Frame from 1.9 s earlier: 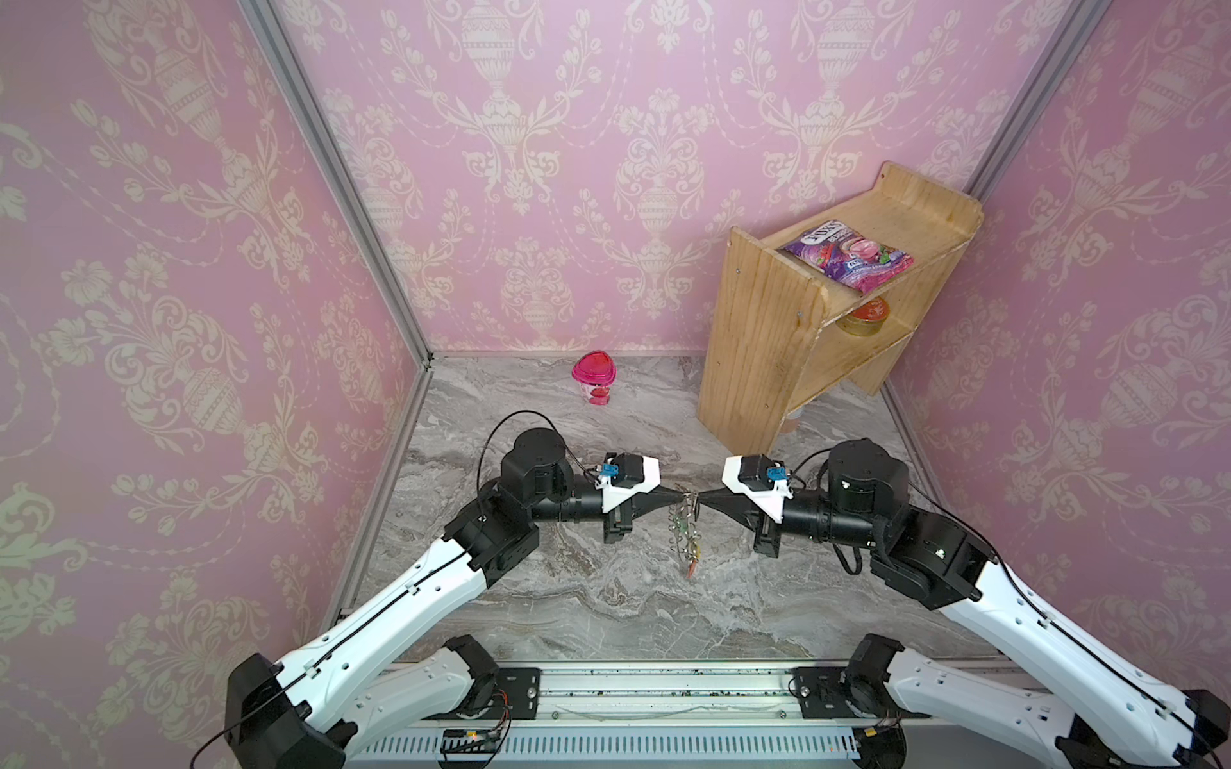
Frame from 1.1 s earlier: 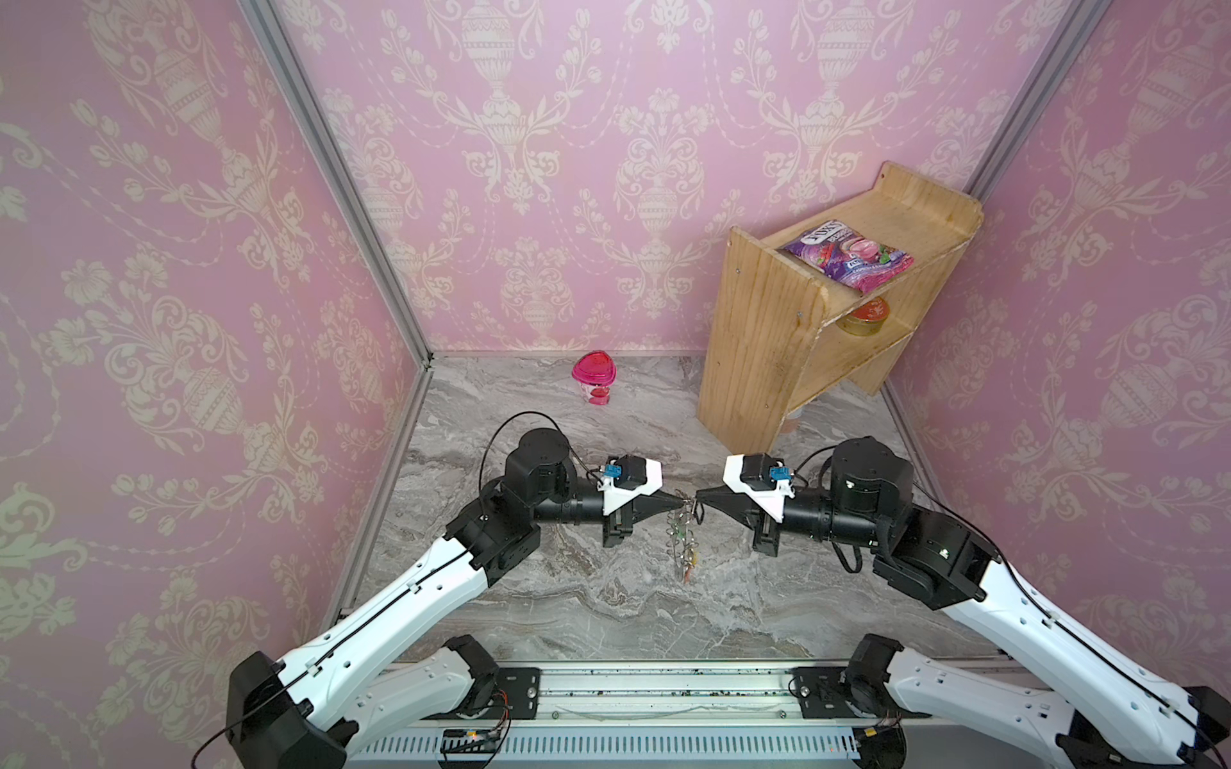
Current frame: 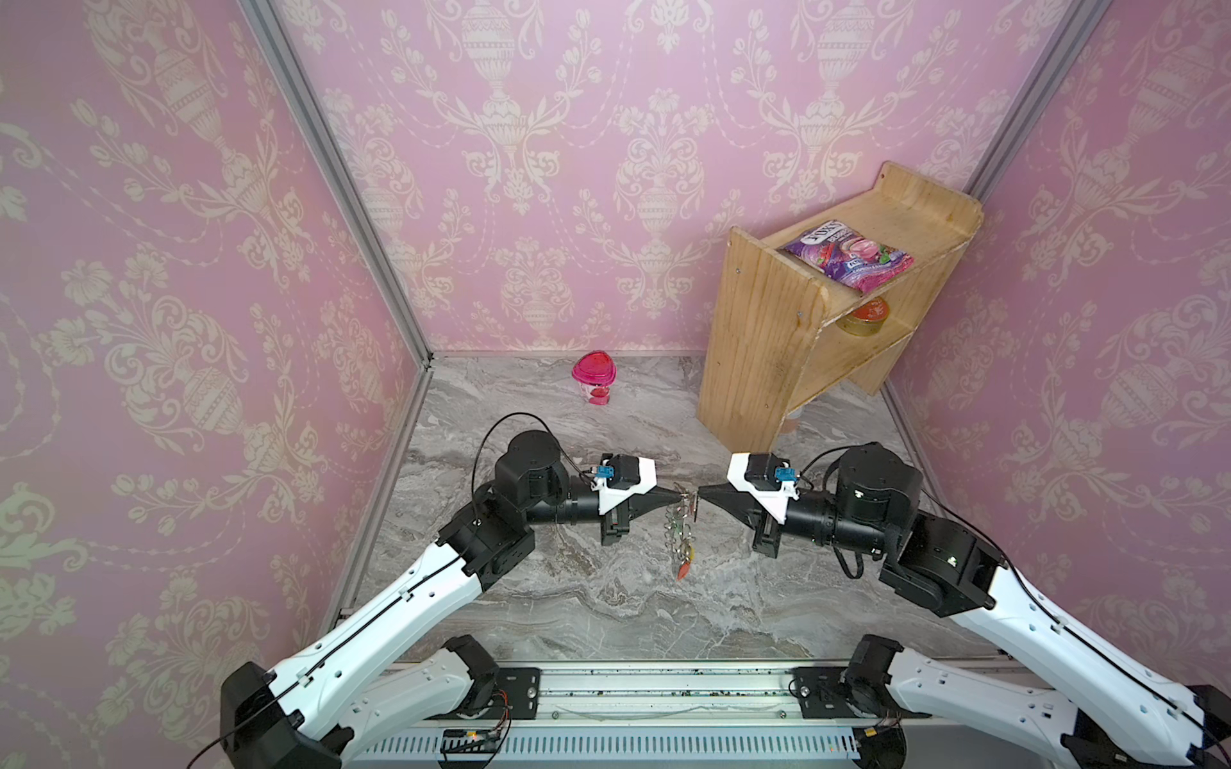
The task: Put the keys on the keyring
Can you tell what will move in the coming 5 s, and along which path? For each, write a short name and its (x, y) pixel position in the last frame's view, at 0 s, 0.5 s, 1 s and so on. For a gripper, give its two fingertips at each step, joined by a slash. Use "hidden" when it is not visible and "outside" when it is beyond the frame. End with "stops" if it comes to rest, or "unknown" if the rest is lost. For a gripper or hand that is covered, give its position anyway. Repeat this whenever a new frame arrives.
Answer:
large metal keyring with colored tags: (679, 534) (685, 533) (679, 527) (666, 522) (639, 534) stops
small key with black tag: (696, 506) (695, 502) (699, 499) (703, 501) (697, 552) (706, 581) (714, 590) (714, 590) hidden hidden hidden
robot's left gripper: (680, 497)/(680, 498) (679, 496)/(679, 497) (678, 493)/(678, 494) (663, 488)/(663, 489) (632, 497)/(633, 499) stops
robot's right gripper: (699, 492)/(699, 492) (695, 487)/(695, 487) (693, 490)/(693, 490) (703, 488)/(703, 488) (699, 541)/(699, 541) (697, 567)/(698, 567) (699, 586)/(712, 584) (683, 585)/(695, 571) (692, 598)/(698, 580) stops

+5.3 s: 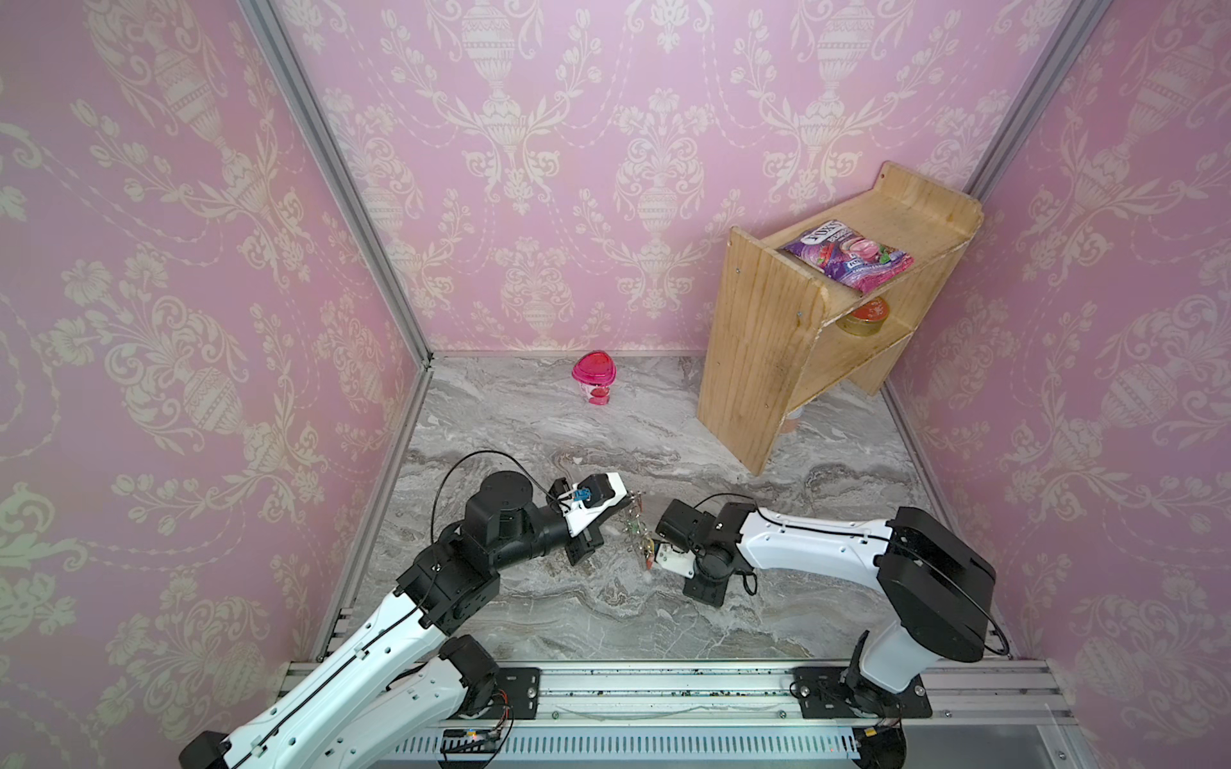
large metal keyring with colored tags: (639, 531) (639, 532) (645, 536) (655, 540) (663, 539) (668, 534) (673, 529) (665, 533) (670, 532) stops
small key with black tag: hidden (694, 556) (687, 550) (684, 538) (683, 527) (684, 518) (685, 509) stops
robot's left gripper: (628, 501)/(629, 502) (628, 501)/(629, 502) (633, 506)/(633, 507) (642, 507)/(642, 508) (659, 495)/(660, 496) (667, 491)/(667, 492) stops
robot's right gripper: (699, 587)/(700, 586) (701, 552)/(701, 552) (693, 549)/(693, 549) (690, 537)/(690, 537) (687, 515)/(687, 515) (693, 491)/(693, 491) (683, 498)/(683, 498) stops

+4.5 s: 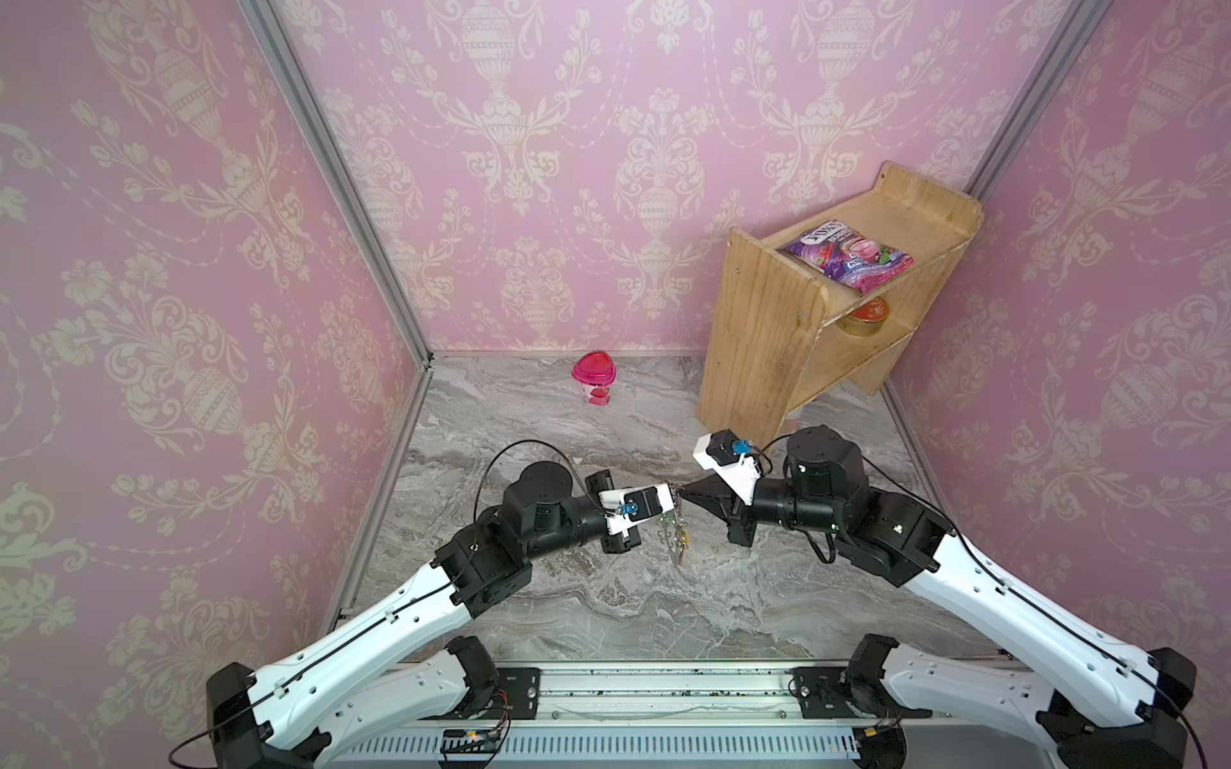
large metal keyring with colored tags: (675, 531) (677, 531) (677, 533) (679, 538) (680, 538) (682, 537) (683, 536) (685, 534) (687, 533) (699, 537) (704, 540)
small key with black tag: (681, 506) (681, 506) (683, 506) (687, 508) (689, 512) (691, 516) (695, 519) (701, 519) stops
robot's left gripper: (670, 494)/(670, 495) (671, 498)/(672, 499) (672, 500)/(672, 501) (675, 504)/(676, 505) (672, 504)/(672, 505) (670, 502)/(670, 503) (675, 508)/(676, 509) (696, 505)/(696, 506) stops
robot's right gripper: (681, 490)/(681, 490) (682, 489)/(682, 489) (683, 491)/(683, 491) (687, 490)/(687, 490) (685, 492)/(685, 492) (680, 493)/(682, 489) (706, 506)/(716, 485) (726, 513)/(736, 485) (715, 509)/(720, 491) (709, 506)/(712, 495) (711, 504)/(711, 504)

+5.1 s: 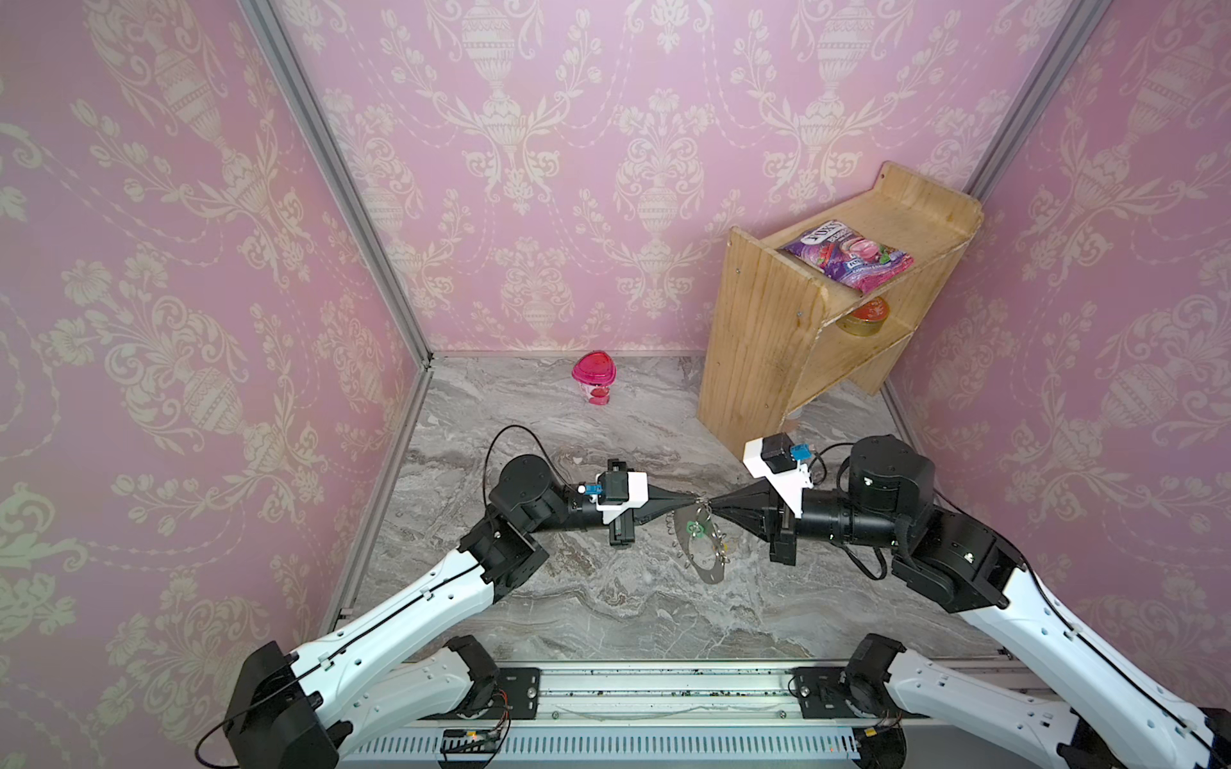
large metal keyring with colored tags: (704, 540) (683, 534) (685, 536) (687, 537) (689, 539) (689, 541) (690, 543) (687, 544) (679, 543) stops
small key with black tag: (706, 519) (700, 521) (701, 520) (702, 520) (701, 520) (698, 521) (694, 522) (691, 523) (686, 522) (683, 520) (680, 513)
robot's right gripper: (709, 505)/(709, 505) (704, 510)/(705, 503) (716, 506)/(720, 491) (707, 503)/(710, 490) (701, 502)/(702, 496) (700, 498)/(700, 497) (703, 505)/(703, 505) (691, 510)/(691, 509) (685, 507)/(685, 507) stops

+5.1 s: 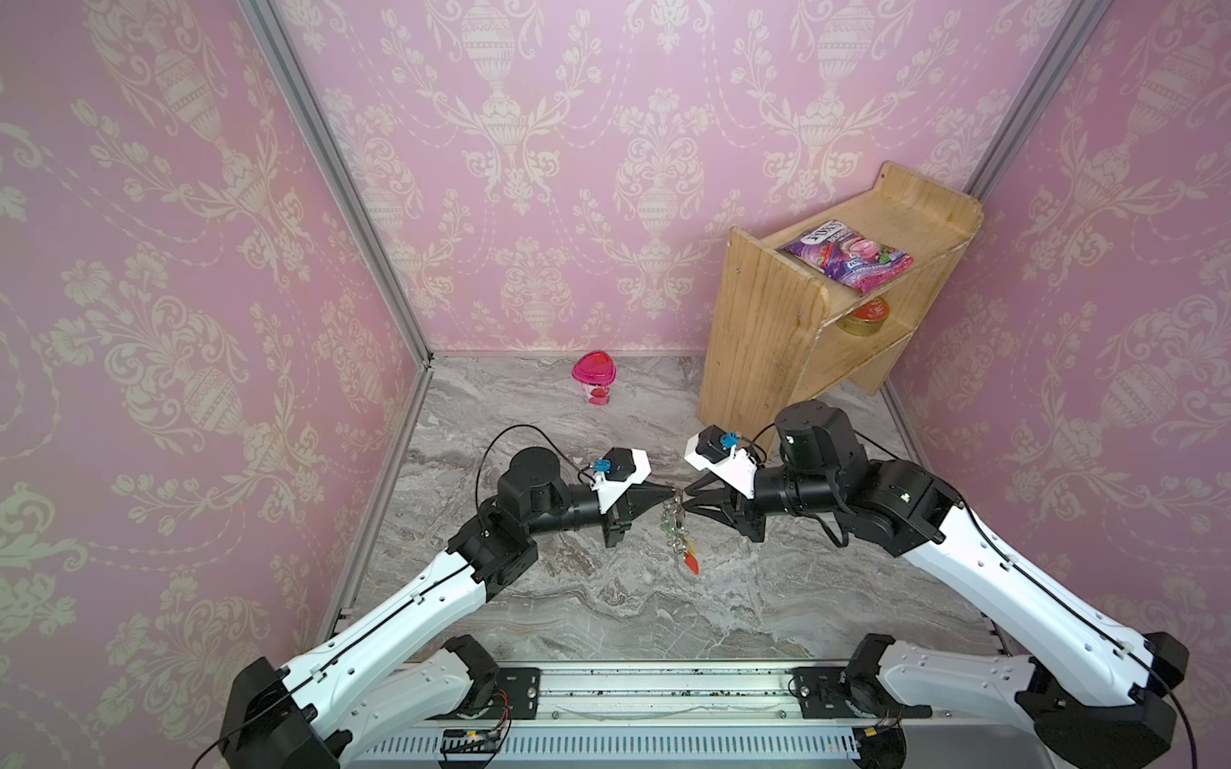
large metal keyring with colored tags: (677, 533) (675, 525) (676, 527) (677, 527) (674, 523) (667, 514) stops
robot's left gripper: (673, 491)/(673, 492) (673, 484)/(673, 485) (673, 486)/(674, 487) (673, 485)/(673, 486) (672, 484)/(673, 485) (671, 472)/(671, 473) stops
robot's right gripper: (683, 505)/(686, 494) (685, 498)/(689, 483) (680, 493)/(682, 486) (683, 494)/(684, 489) (684, 489)/(684, 489) (679, 484)/(679, 484) (679, 495)/(684, 484) (694, 486)/(700, 473) (682, 474)/(684, 466) (674, 475)/(676, 469) (673, 472)/(674, 471)

